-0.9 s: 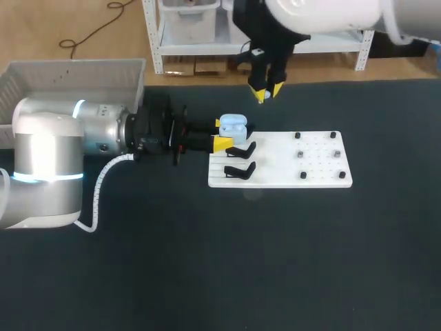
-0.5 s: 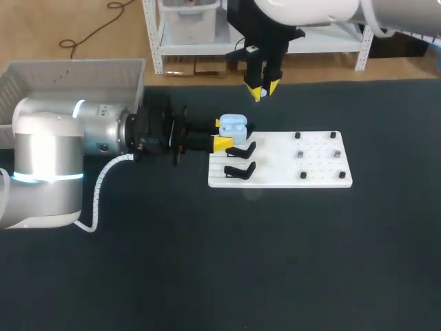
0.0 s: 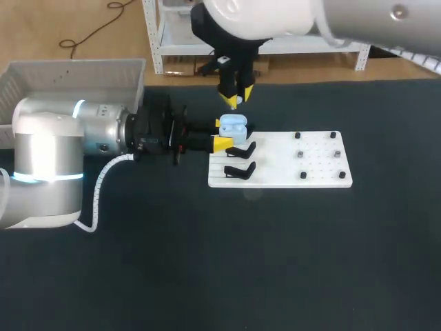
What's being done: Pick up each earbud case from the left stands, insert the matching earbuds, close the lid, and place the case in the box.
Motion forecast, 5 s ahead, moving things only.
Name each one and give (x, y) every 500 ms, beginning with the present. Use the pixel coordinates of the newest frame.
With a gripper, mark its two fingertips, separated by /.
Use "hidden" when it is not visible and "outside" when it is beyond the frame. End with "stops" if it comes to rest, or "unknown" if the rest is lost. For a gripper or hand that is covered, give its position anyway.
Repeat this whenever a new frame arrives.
light blue earbud: (238, 101) (234, 103) (231, 110) (231, 114) (233, 117) (233, 119) stops
robot's right gripper: (235, 105)/(242, 101) (230, 107)/(237, 103) (227, 114)/(233, 110) (226, 116)/(232, 112) (228, 120)/(235, 116) (229, 120)/(235, 116) (230, 124)/(236, 120) stops

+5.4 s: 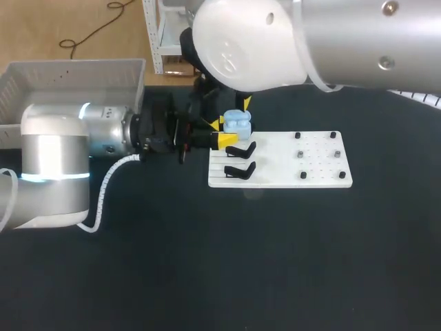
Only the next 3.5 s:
light blue earbud case: (237, 126) (237, 126) (237, 126) (237, 127) (237, 128) (234, 127) (227, 123) (185, 92)
robot's left gripper: (237, 127)/(237, 136) (237, 127)/(237, 136) (237, 127)/(237, 136) (237, 127)/(237, 136) (237, 127)/(237, 136) (237, 127)/(237, 136) (227, 121)/(227, 130) (189, 94)/(191, 103)
robot's right gripper: (218, 126)/(241, 110) (234, 97)/(276, 81) (241, 96)/(283, 85) (239, 106)/(280, 95) (239, 112)/(279, 100) (238, 104)/(279, 90) (238, 95)/(281, 79) (244, 93)/(287, 76)

